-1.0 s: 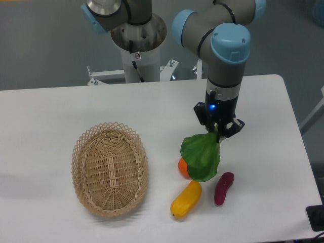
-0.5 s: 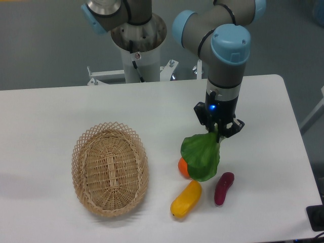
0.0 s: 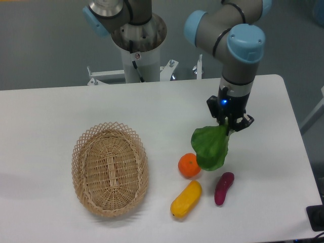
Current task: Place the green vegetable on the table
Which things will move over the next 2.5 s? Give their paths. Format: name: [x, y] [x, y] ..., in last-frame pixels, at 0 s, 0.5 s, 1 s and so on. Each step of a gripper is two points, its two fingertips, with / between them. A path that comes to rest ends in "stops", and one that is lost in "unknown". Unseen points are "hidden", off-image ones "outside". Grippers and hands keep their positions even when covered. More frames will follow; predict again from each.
green leafy bok choy: [212, 144] [216, 144] [219, 143] [221, 145] stops
gripper: [228, 133]/[222, 129] [239, 128]/[234, 124] [237, 134]/[232, 130] [245, 137]/[224, 121] [257, 137]/[234, 123] [269, 132]/[243, 118]

